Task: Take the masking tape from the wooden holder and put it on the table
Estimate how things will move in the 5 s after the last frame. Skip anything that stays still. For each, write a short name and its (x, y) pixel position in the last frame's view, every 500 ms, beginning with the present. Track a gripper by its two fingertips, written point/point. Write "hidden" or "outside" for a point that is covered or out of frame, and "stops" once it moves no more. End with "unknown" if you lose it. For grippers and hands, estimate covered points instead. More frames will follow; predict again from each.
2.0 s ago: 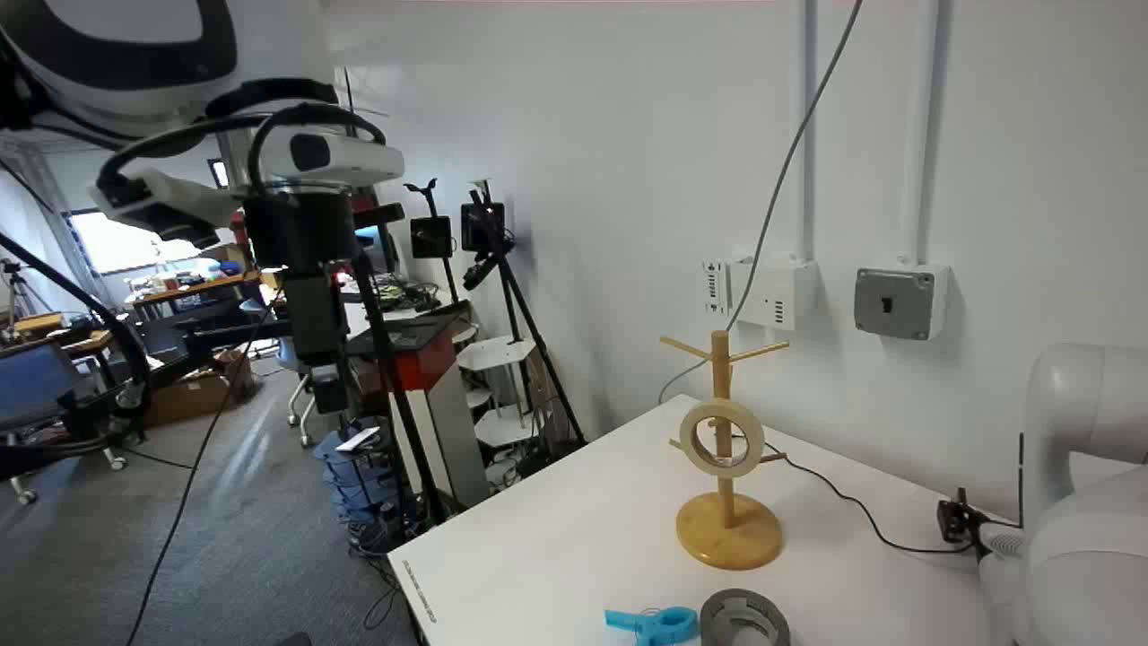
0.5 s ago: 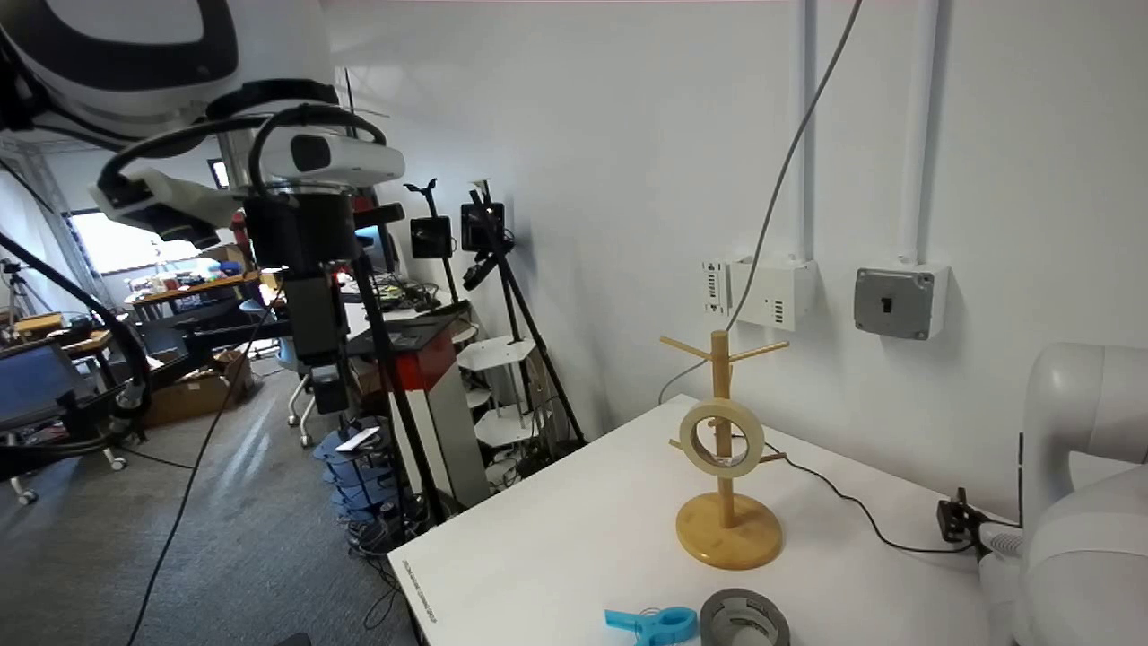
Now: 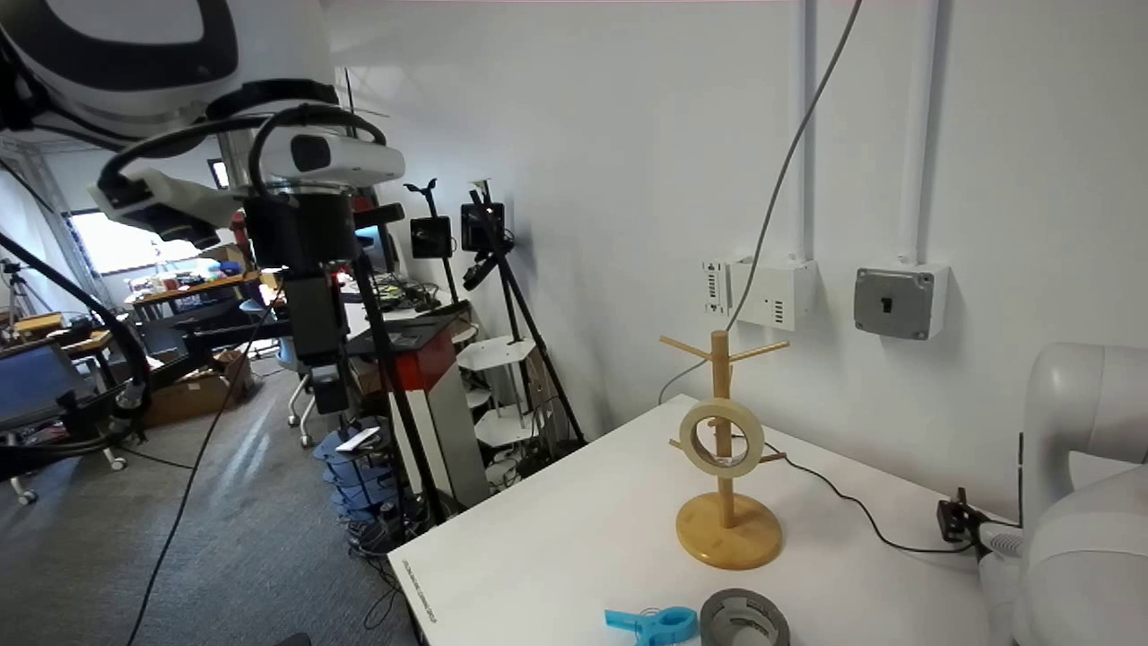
gripper: (338, 407)/(344, 387) (338, 407)/(344, 387) (360, 410)/(361, 390) (433, 406)/(423, 383) (446, 408)/(434, 384) (450, 418)/(438, 392) (509, 430)/(492, 398) (563, 409)/(542, 375) (570, 406)/(548, 372) (581, 424)/(557, 390) (613, 439)/(586, 405)

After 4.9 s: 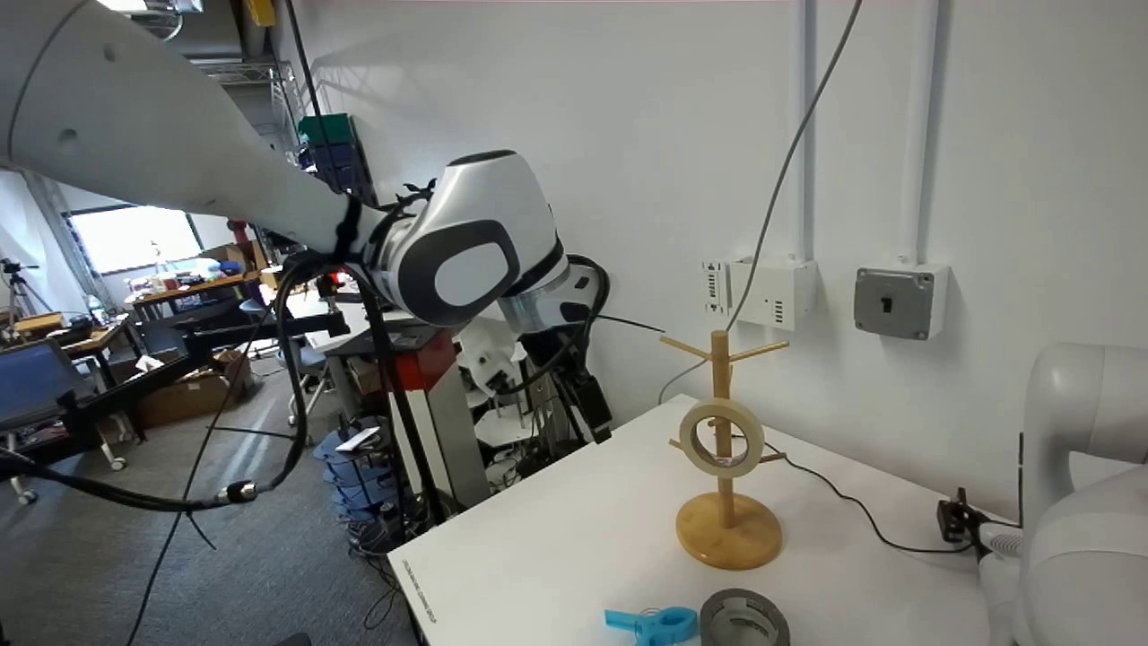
gripper: (603, 437)/(578, 403) (632, 437)/(604, 404) (631, 443)/(603, 410) (646, 452)/(616, 421) (678, 444)/(645, 416) (691, 442)/(656, 417) (703, 442)/(667, 418) (709, 442)/(678, 420) (703, 435)/(689, 425) (699, 432)/(689, 424) (692, 429)/(683, 421)

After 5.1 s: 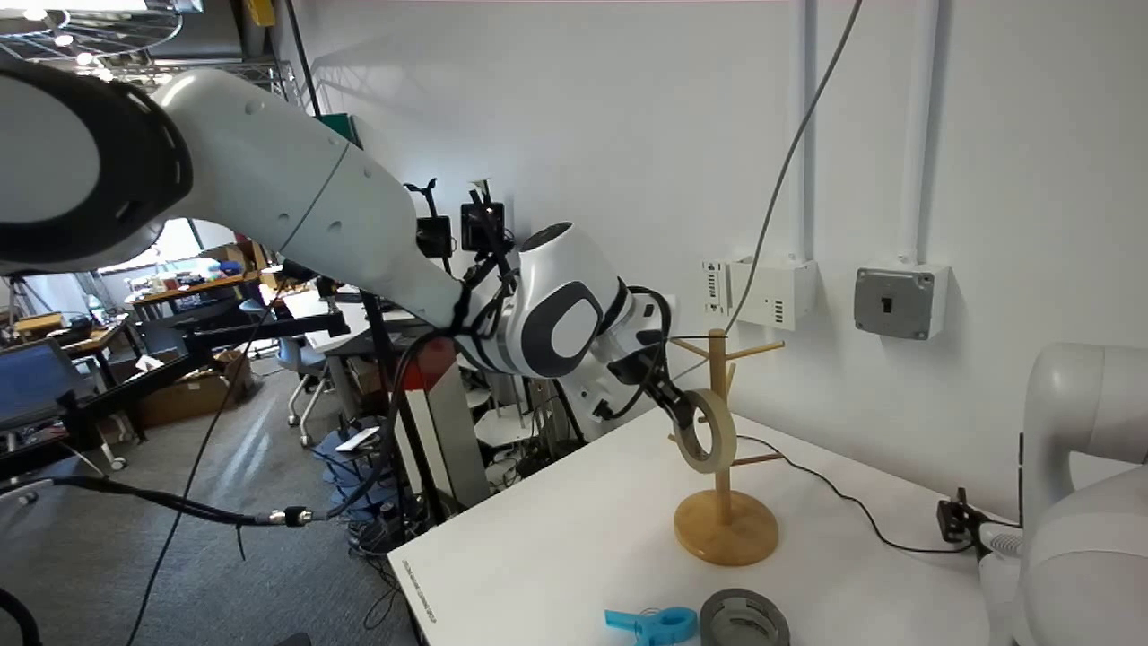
beige masking tape roll: (705, 431) (691, 417) (672, 421) (643, 452) (607, 485) (587, 499) (585, 513) (581, 537) (574, 562) (572, 576) (574, 583)
gripper: (688, 425)/(678, 417) (674, 408)/(664, 400) (662, 406)/(653, 398) (637, 434)/(629, 425) (589, 477)/(582, 467) (572, 491)/(565, 482) (571, 501)/(564, 491) (567, 527)/(559, 517) (562, 550)/(555, 540) (555, 562)/(546, 549) (565, 567)/(541, 534)

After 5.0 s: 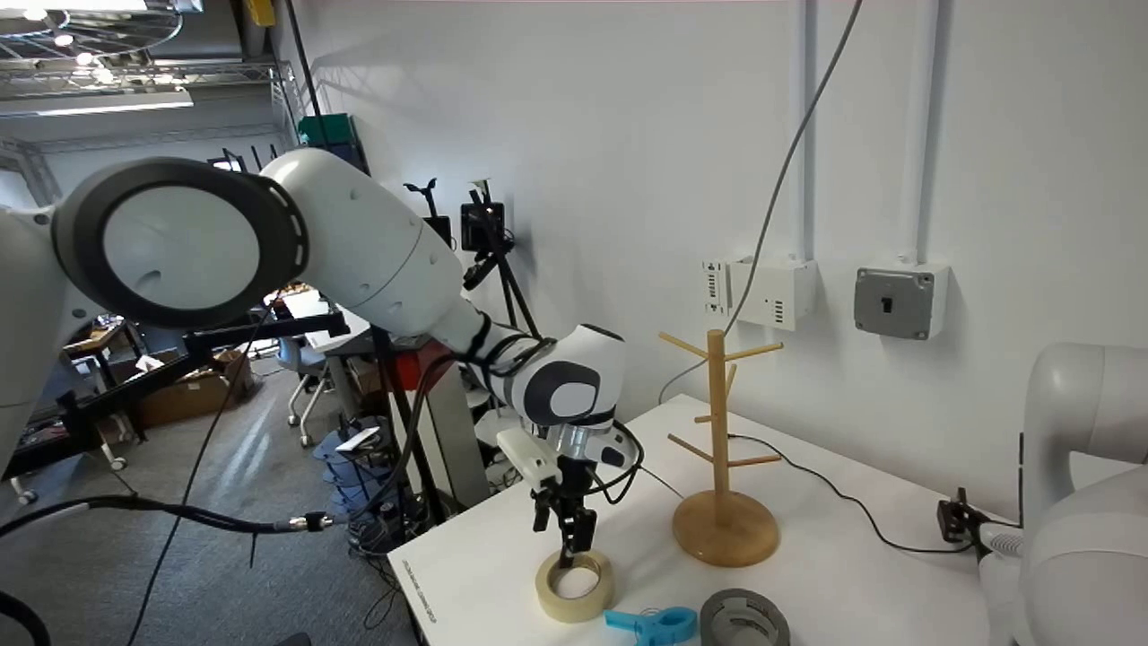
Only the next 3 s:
gripper: (565, 567)/(541, 534) (579, 557)/(553, 521) (590, 524)/(562, 488) (593, 489)/(565, 455) (598, 452)/(568, 419) (593, 433)/(563, 400) (589, 434)/(559, 401)

